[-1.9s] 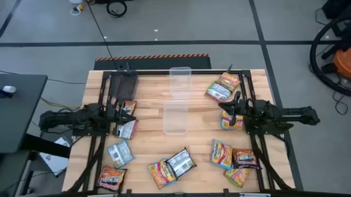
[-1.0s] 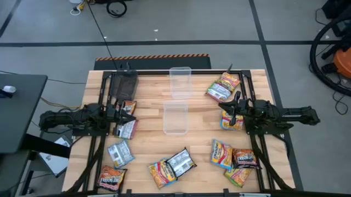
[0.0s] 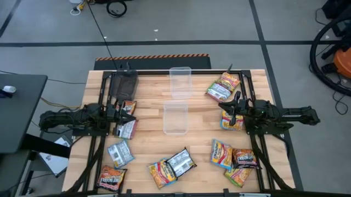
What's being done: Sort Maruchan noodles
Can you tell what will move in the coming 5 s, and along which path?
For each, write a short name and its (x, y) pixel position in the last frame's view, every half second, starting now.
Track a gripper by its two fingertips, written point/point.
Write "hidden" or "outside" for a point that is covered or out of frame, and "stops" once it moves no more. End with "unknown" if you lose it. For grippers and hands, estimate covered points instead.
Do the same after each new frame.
green and pink Maruchan noodle packet: (218, 92) (218, 92) (218, 92) (218, 92) (218, 92) (218, 91) (217, 90) (215, 89) (197, 92) (178, 103) (173, 104)
robot's right gripper: (218, 105)/(218, 104) (218, 103)/(218, 102) (219, 102)/(219, 101) (220, 93)/(221, 93) (225, 97)/(230, 98) (222, 98)/(226, 100) (222, 96)/(226, 99) (223, 92)/(224, 92) (203, 88)/(203, 88) (182, 102)/(182, 102) (176, 101)/(176, 101)

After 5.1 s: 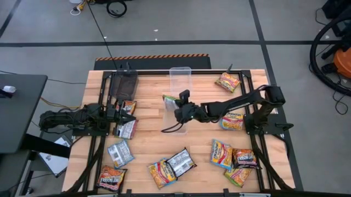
green and pink Maruchan noodle packet: (228, 82) (228, 82) (228, 82) (228, 82) (228, 82) (228, 82) (227, 84) (220, 89) (214, 93) (211, 94) (205, 98)
robot's right gripper: (175, 101)/(175, 101) (175, 104)/(174, 103) (175, 105)/(175, 98) (197, 93)/(202, 84) (222, 86)/(229, 82) (221, 86)/(228, 84) (222, 88)/(229, 88) (217, 97)/(221, 92) (215, 106)/(216, 100) (214, 102)/(215, 98) (212, 96)/(212, 96)

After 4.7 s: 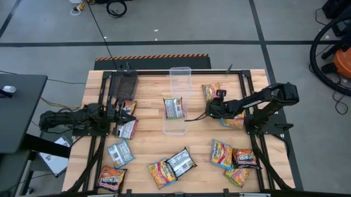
green and pink Maruchan noodle packet: (174, 108) (174, 108) (174, 108) (173, 107) (171, 105) (170, 103) (169, 101) stops
green and pink Maruchan noodle packet: (212, 92) (200, 101) (185, 108) (179, 106) (172, 104) (168, 103) (168, 107) (169, 112) (170, 110) stops
clear plastic container: (175, 118) (175, 118) (175, 118) (174, 116) (173, 114) (172, 113) (171, 111) stops
robot's right gripper: (214, 99)/(214, 99) (212, 97)/(212, 97) (193, 105)/(193, 105) (183, 114)/(183, 114) (175, 110)/(175, 110) (179, 109)/(179, 109) (169, 98)/(169, 96) (167, 112)/(167, 109) (171, 121)/(171, 118) (172, 120)/(171, 118) (172, 116)/(172, 115)

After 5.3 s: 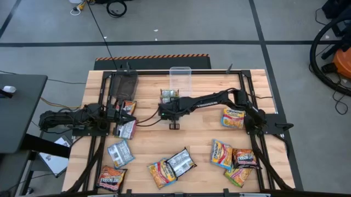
green and pink Maruchan noodle packet: (238, 175) (238, 175) (238, 175) (238, 175) (238, 173) (238, 173) (232, 170) (200, 145) (173, 123) (169, 113) (168, 111)
robot's right gripper: (171, 115)/(171, 114) (173, 117)/(173, 115) (213, 149)/(214, 144) (234, 187)/(232, 180) (236, 181)/(233, 175) (234, 178)/(234, 176) (233, 182)/(233, 182) (200, 148)/(200, 148) (172, 122)/(172, 122) (168, 114)/(168, 114) (168, 106)/(168, 105)

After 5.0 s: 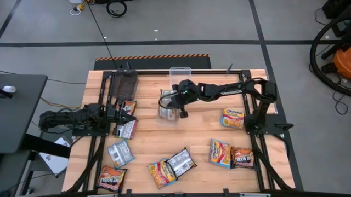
green and pink Maruchan noodle packet: (126, 129) (126, 129) (126, 129) (126, 129) (126, 129) (126, 129) (126, 129) (126, 127) (125, 127) (145, 123) (164, 115)
robot's left gripper: (136, 118)/(136, 119) (136, 118)/(136, 119) (136, 118)/(136, 119) (128, 114)/(127, 115) (138, 128)/(138, 129) (123, 140)/(123, 140) (120, 134)/(120, 138) (124, 134)/(123, 139) (123, 137)/(123, 138) (142, 125)/(142, 125) (162, 116)/(162, 116)
robot's right gripper: (168, 106)/(168, 105) (170, 100)/(169, 97) (179, 125)/(178, 123) (185, 145)/(184, 142) (183, 137)/(183, 135) (178, 129)/(179, 126) (170, 124)/(172, 119) (171, 131)/(173, 125) (173, 133)/(175, 127) (178, 142)/(179, 136) (184, 144)/(185, 138)

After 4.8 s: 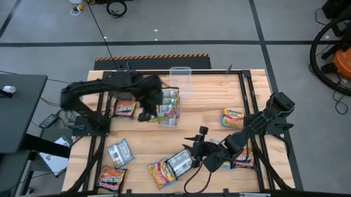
green and pink Maruchan noodle packet: (169, 99) (169, 99) (169, 99) (169, 99) (169, 99) (169, 99) (168, 99) (164, 99) (157, 100) (153, 101) (154, 99)
green and pink Maruchan noodle packet: (170, 107) (170, 107) (170, 107) (169, 108) (169, 109) (169, 108) (168, 108) (165, 106) (160, 106) stops
green and pink Maruchan noodle packet: (168, 114) (168, 114) (168, 114) (168, 114) (168, 114) (168, 114) (167, 114) (165, 112) (162, 112) stops
green and pink Maruchan noodle packet: (162, 115) (166, 114) (168, 111) (167, 118) (167, 120) (167, 119) (167, 118) (165, 116) stops
clear plastic container: (169, 109) (169, 109) (169, 109) (168, 113) (168, 114) (168, 113) (168, 113) (165, 112) (162, 112) stops
robot's left gripper: (158, 116)/(158, 116) (164, 117)/(164, 117) (169, 106)/(169, 107) (166, 109)/(165, 112) (169, 106)/(168, 109) (170, 107)/(169, 110) (170, 110)/(170, 112) (170, 111)/(170, 111) (166, 112)/(166, 112) (164, 107)/(164, 108) (156, 102)/(157, 106)
robot's right gripper: (183, 144)/(184, 138) (184, 144)/(185, 138) (183, 142)/(185, 136) (180, 124)/(181, 118) (181, 120)/(182, 115) (180, 134)/(180, 128) (175, 136)/(175, 130) (174, 131)/(174, 126) (173, 126)/(174, 122) stops

